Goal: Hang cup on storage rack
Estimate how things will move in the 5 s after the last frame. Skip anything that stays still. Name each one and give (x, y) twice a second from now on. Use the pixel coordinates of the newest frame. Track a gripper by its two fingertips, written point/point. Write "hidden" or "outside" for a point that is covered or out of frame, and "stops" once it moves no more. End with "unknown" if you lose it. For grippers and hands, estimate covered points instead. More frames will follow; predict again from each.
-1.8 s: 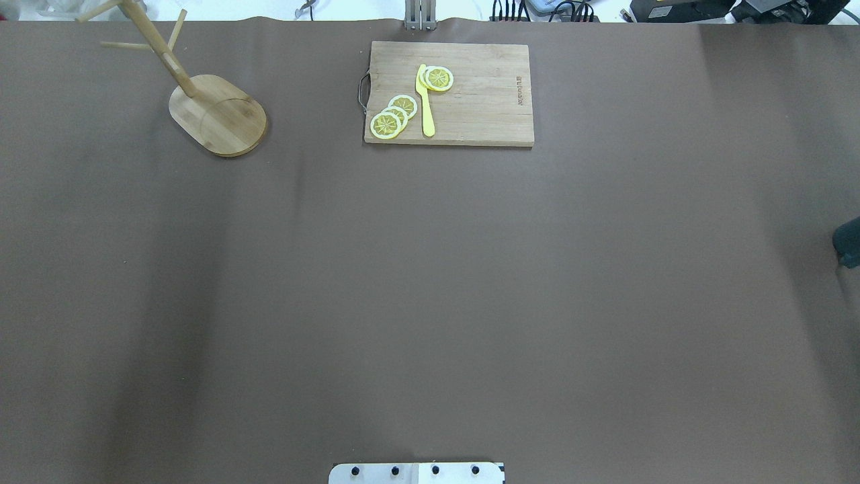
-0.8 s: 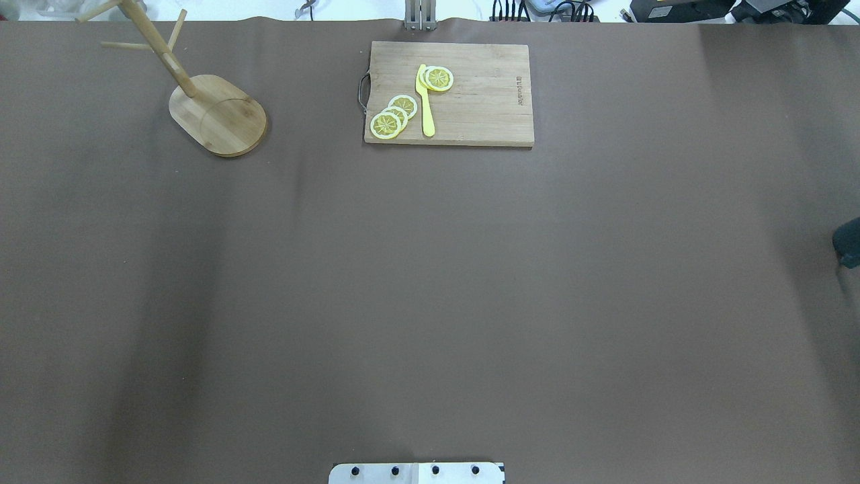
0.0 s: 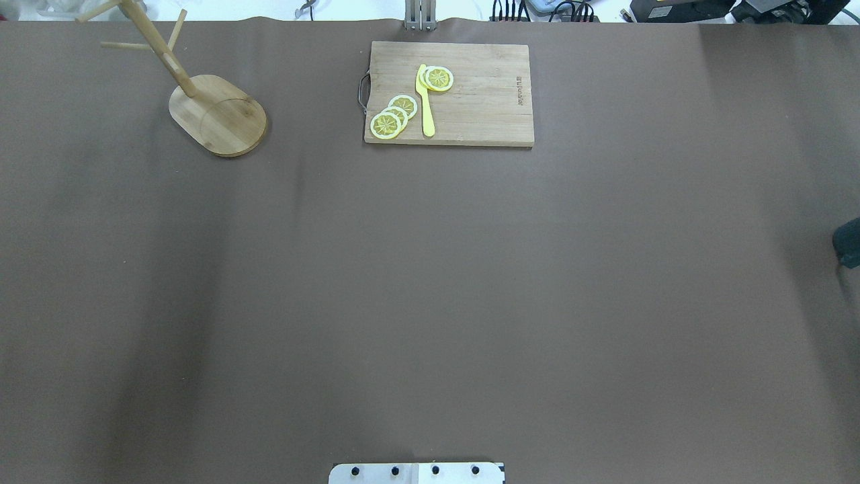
blue cup: (857, 241) (857, 241) (857, 241) (857, 241) (858, 239) (851, 212) (800, 187) (636, 209) (498, 249) (424, 269) (417, 282)
robot's right gripper: outside outside outside outside outside outside (829, 176)/(832, 176) (657, 206)/(659, 207) (492, 261)/(494, 261) (449, 272)/(451, 272) (441, 279)/(447, 280)

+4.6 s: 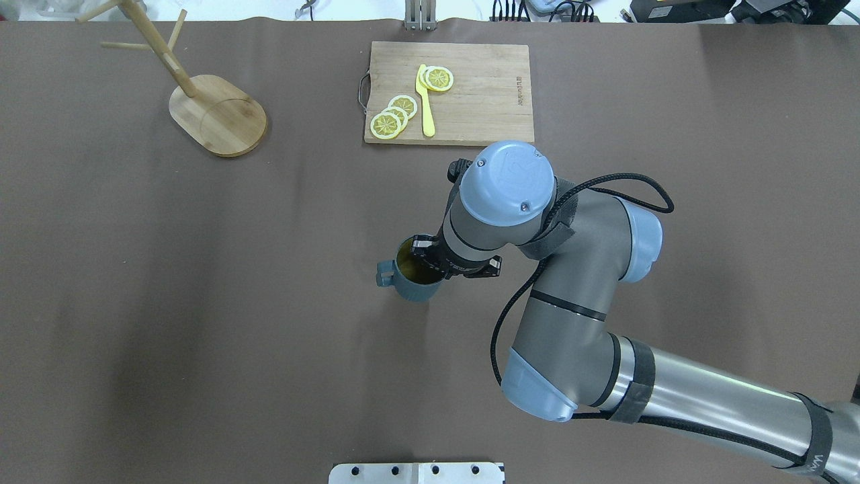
robot's left gripper: outside outside outside outside/(39, 149) (171, 163)/(200, 180) (257, 206)/(283, 229) (308, 226)/(332, 255) (326, 229)/(341, 265) (354, 264)/(364, 302) (377, 273)/(386, 311) (381, 273)/(390, 307)
robot's right gripper: (444, 272)/(446, 273) (440, 279)/(447, 281) (435, 256)/(480, 268) (508, 224)/(565, 239) (571, 200)/(628, 209) (623, 175)/(680, 180) (699, 158)/(756, 161) (758, 159)/(817, 167) (795, 171)/(855, 184) (809, 174)/outside (815, 171)/outside

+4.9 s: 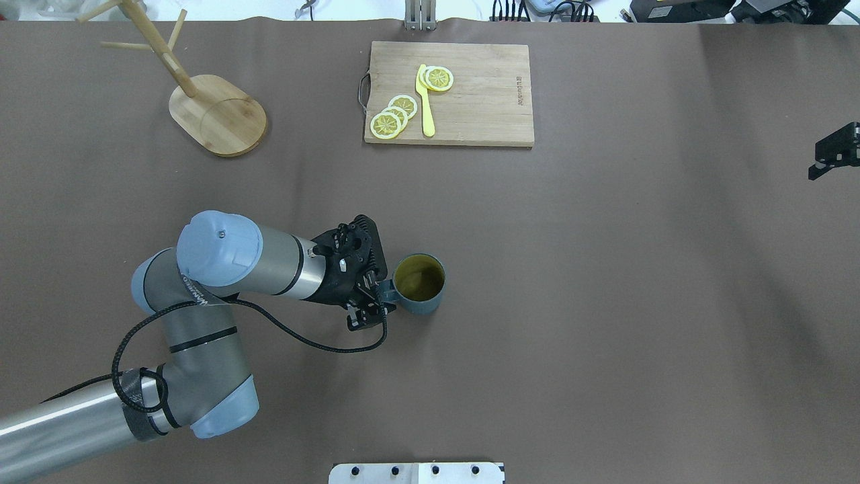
blue cup: (417, 284) (414, 284) (398, 257) (320, 163) (240, 95) (224, 65) (216, 42) (215, 29) (218, 22) (225, 14) (237, 2)
robot's left gripper: (382, 272)/(390, 308) (381, 286)/(384, 297) (363, 263)/(367, 272) (284, 175)/(290, 180) (205, 113)/(212, 111) (194, 80)/(202, 71) (192, 57)/(198, 47) (193, 40)/(197, 29) (197, 44)/(199, 32) (212, 38)/(212, 25) (229, 13)/outside
robot's right gripper: (814, 172)/outside (815, 171)/outside (815, 168)/outside (812, 162)/outside (793, 158)/(851, 171) (780, 161)/(838, 172) (771, 163)/(829, 172) (759, 157)/(817, 165) (757, 153)/(815, 159) (754, 151)/(812, 157) (751, 150)/(809, 155)

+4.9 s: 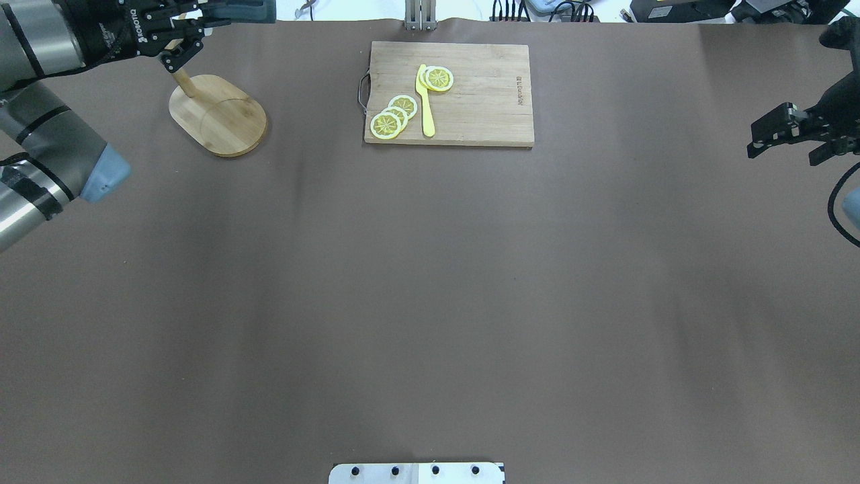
blue cup: (238, 3) (231, 0) hidden hidden (188, 0) (180, 2) (172, 5) (169, 10) (169, 13) (161, 8) (160, 8)
robot's left gripper: (227, 17)/(225, 3) outside outside outside outside (175, 5)/outside (164, 15)/(157, 2) (161, 25)/(154, 12) (160, 30)/(153, 17) (152, 25)/(145, 12) (151, 25)/(143, 12)
robot's right gripper: (751, 150)/(810, 155) (742, 147)/(800, 152) (733, 145)/(791, 149) (730, 144)/(788, 147) (731, 144)/(789, 147) (730, 141)/(789, 144) (729, 138)/(788, 141) (727, 136)/(786, 139) stops

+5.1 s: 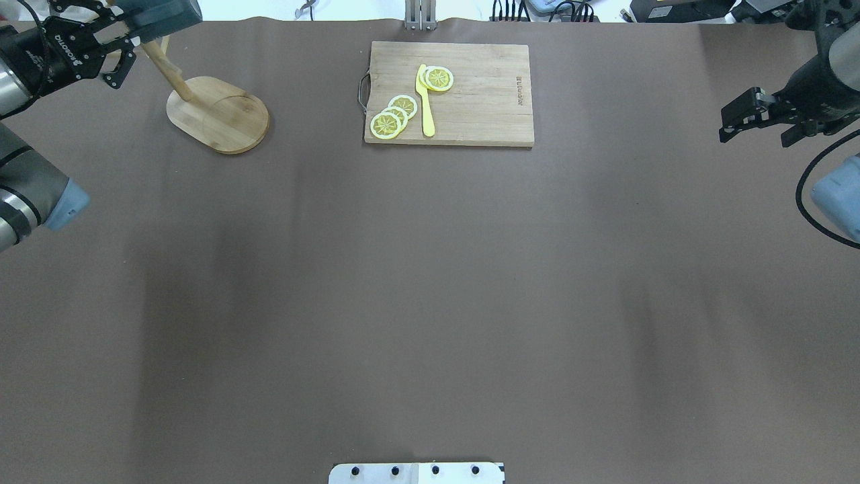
robot's left gripper: (151, 25)/(142, 12) (154, 36)/(133, 3) (137, 40)/outside (53, 38)/outside outside outside outside outside outside outside outside
robot's right gripper: (723, 134)/(781, 137) (722, 134)/(780, 137) (722, 134)/(780, 137) (739, 115)/(798, 119) (774, 87)/(836, 94) (829, 81)/outside outside outside outside outside outside

